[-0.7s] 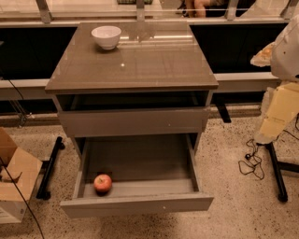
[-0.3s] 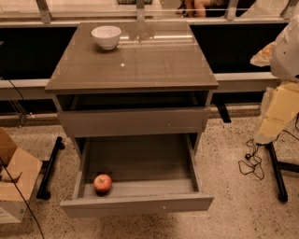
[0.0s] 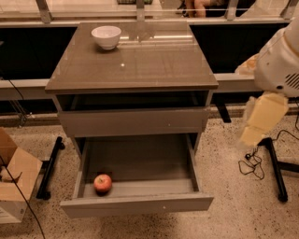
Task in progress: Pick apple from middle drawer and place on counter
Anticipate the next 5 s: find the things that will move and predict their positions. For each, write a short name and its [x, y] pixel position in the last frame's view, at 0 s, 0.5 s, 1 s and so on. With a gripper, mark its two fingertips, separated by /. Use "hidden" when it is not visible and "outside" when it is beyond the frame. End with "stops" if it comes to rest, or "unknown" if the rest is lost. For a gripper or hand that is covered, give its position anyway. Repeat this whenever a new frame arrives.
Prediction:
robot gripper: [243, 146]/[236, 71] [182, 161]/[186, 94] [151, 164]/[159, 102] [137, 161]/[148, 104] [123, 156]/[139, 106] [116, 163]/[130, 119] [114, 176]/[129, 139] [112, 180]/[128, 144] [105, 185]/[123, 150] [99, 189]/[116, 158] [96, 190]/[110, 170]

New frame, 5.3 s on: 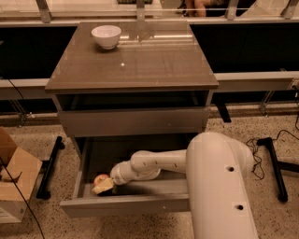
red apple: [103, 183] [102, 180] [100, 178] [101, 170] [109, 161] [120, 150] [133, 127] [143, 98] [145, 67] [147, 62] [148, 61]
robot gripper: [93, 191]/[106, 178] [95, 188]/[103, 178] [96, 187]/[103, 176] [97, 181]/[106, 168] [105, 172]/[114, 158] [115, 162]/[126, 147] [128, 140]/[139, 124] [138, 111]/[150, 94] [141, 80]/[152, 64] [142, 74]/[153, 60] [143, 72]/[154, 59]

